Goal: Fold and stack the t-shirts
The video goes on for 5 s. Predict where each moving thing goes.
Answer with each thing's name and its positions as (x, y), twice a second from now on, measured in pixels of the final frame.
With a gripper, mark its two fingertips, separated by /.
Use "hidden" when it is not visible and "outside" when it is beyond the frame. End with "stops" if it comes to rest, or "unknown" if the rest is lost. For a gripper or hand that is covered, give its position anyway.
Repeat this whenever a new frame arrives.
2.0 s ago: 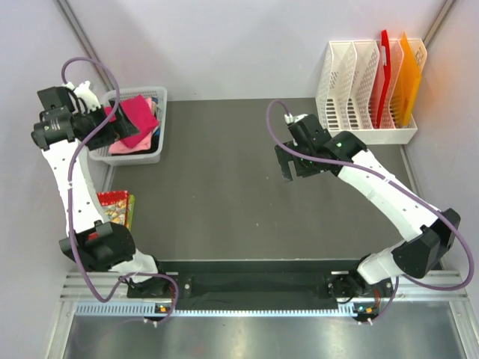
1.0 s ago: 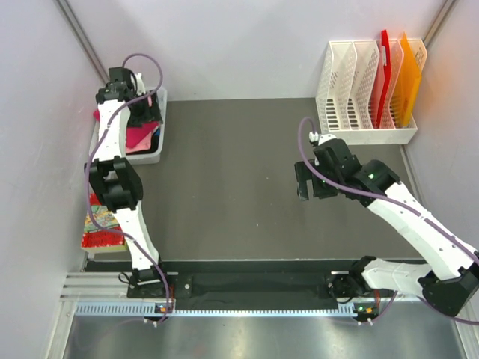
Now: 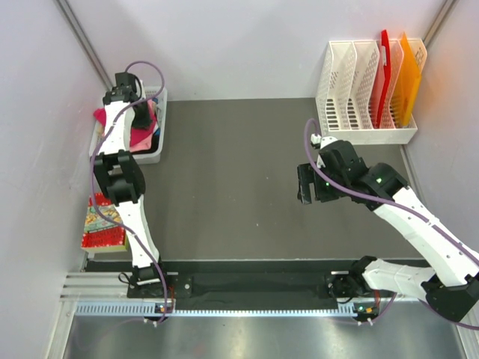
crimson t-shirt: (129, 120) (140, 122) (194, 138) (233, 177) (281, 199) (266, 216) (266, 216) (266, 216) (266, 216) (266, 215) (266, 203)
robot's left gripper: (149, 129)/(149, 129) (150, 123)/(150, 123) (179, 111)/(179, 111) (241, 158)/(241, 158) (265, 164)/(265, 164) (199, 189)/(218, 199) (243, 202)/(255, 222) (259, 217)/(271, 236) (266, 231)/(276, 247) (269, 231)/(269, 231) (267, 173)/(267, 173)
robot's right gripper: (300, 195)/(324, 190) (300, 198)/(320, 193) (303, 194)/(320, 190) (321, 181)/(332, 180) (328, 179)/(338, 179) (313, 193)/(329, 191) (305, 214)/(322, 212) (339, 190)/(356, 194) (343, 189)/(360, 194) (342, 190)/(357, 194) (333, 195)/(346, 198)

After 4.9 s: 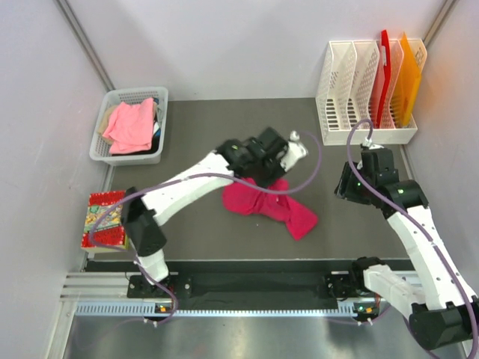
crimson t-shirt: (268, 202) (258, 209) (254, 209) (249, 208) (258, 174) (260, 200) (258, 219) (254, 218) (254, 219) (254, 219) (250, 218)
robot's left gripper: (271, 185)/(271, 185) (226, 193)/(226, 193) (214, 197)/(214, 197) (203, 188)/(203, 188) (188, 145)/(188, 145) (185, 193)/(185, 193) (185, 214)/(186, 217) (178, 172)/(194, 194) (180, 208)/(192, 226) (187, 204)/(196, 218) (190, 209)/(190, 209)
robot's right gripper: (337, 191)/(351, 194) (301, 207)/(318, 208) (291, 204)/(303, 204) (295, 211)/(295, 211) (329, 158)/(329, 158) (341, 196)/(341, 196) (328, 198)/(328, 198) (327, 195)/(328, 195) (326, 199)/(327, 199) stops

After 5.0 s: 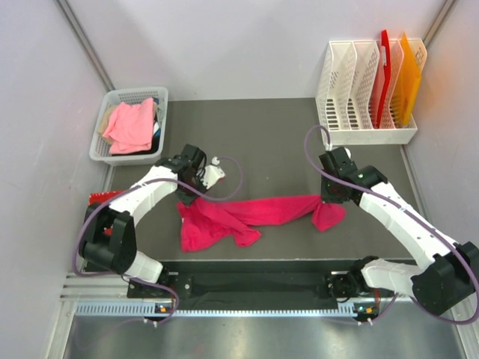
crimson t-shirt: (250, 218) (260, 149) (243, 192) (249, 208) (247, 194) (245, 205) (261, 237) (255, 216) (252, 208) (250, 203) (250, 203)
robot's left gripper: (190, 203)/(190, 203) (180, 137)/(180, 137) (156, 140)/(156, 140) (173, 158)/(173, 158) (166, 131)/(166, 131) (122, 153)/(122, 153) (175, 186)/(175, 186) (179, 165)/(179, 165) (181, 155)/(181, 155) (171, 139)/(183, 159) (193, 149)/(205, 172)
robot's right gripper: (326, 198)/(327, 198) (336, 156)/(336, 156) (344, 193)/(344, 193) (338, 203)/(339, 203) (342, 170)/(342, 170) (369, 193)/(369, 193) (347, 188)/(348, 188) (332, 177)/(333, 177) (326, 169)/(327, 169) (317, 153)/(338, 154) (330, 168)/(338, 168)

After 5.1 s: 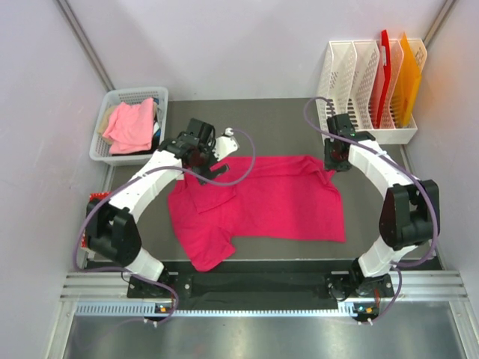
robot's left gripper: (195, 156)/(208, 177) (194, 174)/(208, 192) (188, 182)/(201, 201) (184, 186)/(198, 204) (188, 193)/(200, 209) (191, 196)/(200, 209) (194, 202)/(196, 203) (195, 191)/(195, 191) (191, 195)/(197, 203) (198, 209)/(204, 217) (198, 208)/(202, 213)
robot's right gripper: (329, 169)/(337, 170) (323, 174)/(328, 174) (321, 180)/(326, 180) (317, 178)/(327, 178) (317, 181)/(326, 181) (317, 178)/(321, 178) (321, 176)/(322, 176) (327, 150)/(327, 150) (326, 156)/(327, 156) (326, 156)/(326, 156) (326, 161)/(326, 161)

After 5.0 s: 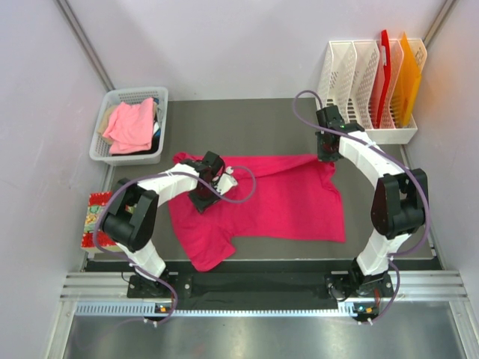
crimson t-shirt: (251, 202) (251, 202) (251, 202) (251, 200) (251, 193) (251, 190) (251, 195) (251, 202) (251, 206) stops
robot's left gripper: (198, 208)/(202, 213) (201, 209)/(202, 210) (202, 180)/(202, 180) (182, 162)/(182, 162) (182, 120)/(182, 120) (177, 115)/(177, 115) (177, 145)/(177, 145) (189, 168)/(189, 168) (188, 204)/(189, 209) (199, 172)/(200, 175) (191, 173)/(192, 174)
robot's right gripper: (326, 161)/(326, 161) (326, 161)/(326, 161) (326, 159)/(327, 159) (328, 155)/(329, 155) (331, 143)/(331, 143) (334, 145)/(334, 145) (335, 158)/(336, 158) (339, 169)/(340, 169) (338, 177)/(348, 177) (330, 164)/(339, 164) (325, 170)/(331, 171)

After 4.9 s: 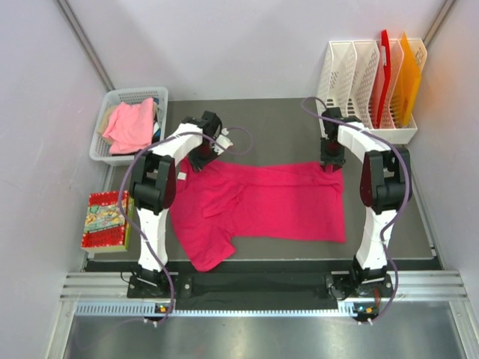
robot's left gripper: (196, 172)/(197, 173) (185, 175)/(186, 176) (177, 171)/(179, 172) (179, 167)/(183, 171) (177, 217)/(179, 223) (194, 225)/(195, 231) (192, 238)/(195, 257) (198, 241)/(197, 264) (200, 246)/(198, 265) (199, 255)/(199, 255) (202, 212)/(202, 212)
robot's right gripper: (325, 171)/(332, 171) (324, 174)/(331, 174) (321, 167)/(327, 167) (326, 156)/(339, 157) (326, 219)/(339, 220) (326, 234)/(338, 237) (329, 234)/(341, 238) (328, 229)/(341, 233) (330, 227)/(342, 231) (329, 226)/(342, 230) (325, 223)/(342, 228)

